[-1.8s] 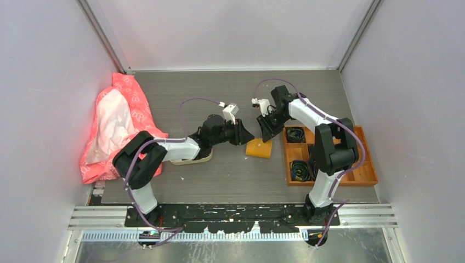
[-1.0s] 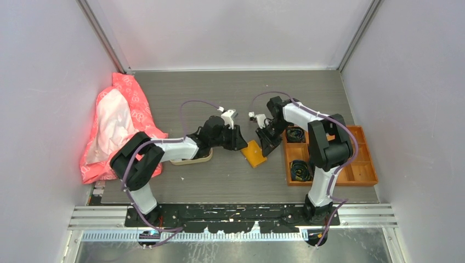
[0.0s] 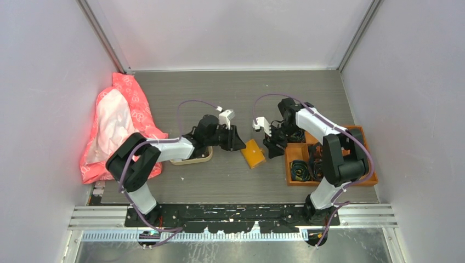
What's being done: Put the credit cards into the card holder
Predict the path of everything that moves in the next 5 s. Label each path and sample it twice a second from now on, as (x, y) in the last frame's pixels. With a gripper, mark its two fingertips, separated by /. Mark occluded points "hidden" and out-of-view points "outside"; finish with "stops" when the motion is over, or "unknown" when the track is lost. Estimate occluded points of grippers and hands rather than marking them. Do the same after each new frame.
robot's left gripper: (242, 144)/(245, 145) (247, 143)/(249, 143) (252, 150)/(253, 150) (252, 150)/(253, 150) (252, 149)/(253, 150) (250, 148)/(251, 148) (241, 130)/(244, 130) (244, 139)/(248, 140) (245, 144)/(248, 145) stops
robot's right gripper: (269, 157)/(269, 148) (267, 156)/(263, 144) (261, 155)/(258, 147) (263, 148)/(262, 145) (263, 143)/(265, 132) (256, 143)/(264, 131) (258, 147)/(269, 136) (257, 145)/(268, 136) (258, 149)/(267, 142) (262, 151)/(269, 142) (268, 153)/(267, 140)

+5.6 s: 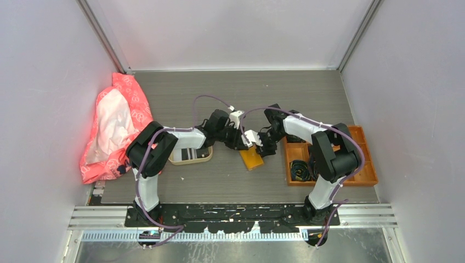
robot's left gripper: (246, 147)/(249, 148) (246, 149)/(248, 150) (246, 150)/(249, 151) (246, 151)/(249, 152) (244, 159)/(247, 159) (244, 162)/(247, 162) (244, 162)/(247, 163) (241, 148)/(245, 149) (237, 133)/(244, 136) (242, 131)/(250, 139) (249, 139)/(254, 145)
robot's right gripper: (260, 157)/(257, 149) (262, 151)/(262, 148) (266, 147)/(268, 139) (262, 149)/(263, 145) (265, 158)/(266, 155) (261, 153)/(263, 141) (258, 148)/(259, 139) (257, 145)/(258, 141) stops

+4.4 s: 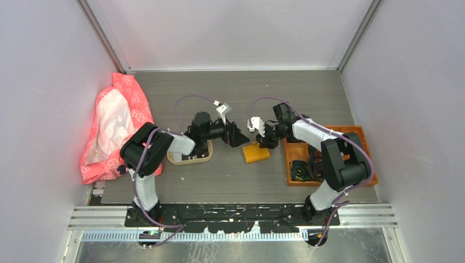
robot's left gripper: (241, 132)/(250, 140) (248, 139)/(254, 145) (253, 141)/(255, 144) (255, 142)/(255, 142) (249, 150)/(249, 150) (251, 149)/(251, 150) (254, 152)/(254, 152) (253, 153)/(254, 153) (254, 153)/(254, 153) (252, 153)/(252, 154) (249, 155)/(249, 155)
robot's right gripper: (260, 147)/(260, 143) (260, 147)/(260, 143) (260, 147)/(260, 143) (260, 147)/(260, 143) (259, 157)/(258, 150) (256, 158)/(255, 152) (256, 158)/(255, 152) (261, 155)/(259, 148) (266, 170)/(261, 159) (262, 166)/(258, 160) (257, 165)/(255, 160)

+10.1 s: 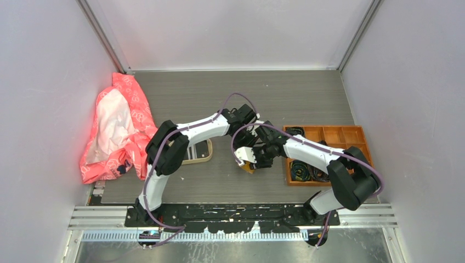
robot's left gripper: (247, 163)/(248, 163) (250, 162)/(250, 162) (253, 163)/(254, 164) (248, 160)/(251, 162) (229, 151)/(234, 154) (212, 156)/(224, 159) (221, 170)/(229, 169) (230, 166)/(235, 164) (231, 153)/(233, 152) (222, 143)/(232, 146) (225, 143)/(230, 146)
robot's right gripper: (256, 167)/(254, 160) (256, 168)/(253, 155) (267, 156)/(267, 143) (267, 163)/(265, 150) (265, 166)/(263, 155) (261, 169)/(259, 161) (257, 176)/(254, 168) (261, 160)/(261, 148) (259, 170)/(256, 158) (250, 150)/(249, 131) (245, 155)/(246, 145)

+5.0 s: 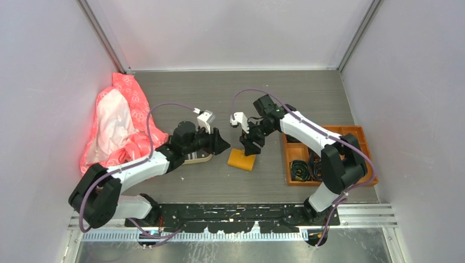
robot's left gripper: (224, 142)/(230, 145) (229, 153)/(233, 155) (230, 156)/(232, 157) (231, 157)/(234, 158) (232, 154)/(235, 154) (230, 151)/(233, 151) (227, 151)/(230, 151) (230, 152)/(232, 152) (232, 154)/(234, 153) (234, 155)/(236, 154) (236, 153)/(237, 153)
robot's right gripper: (245, 155)/(246, 144) (243, 155)/(244, 150) (244, 157)/(245, 153) (246, 156)/(247, 154) (245, 157)/(247, 151) (239, 154)/(241, 147) stops

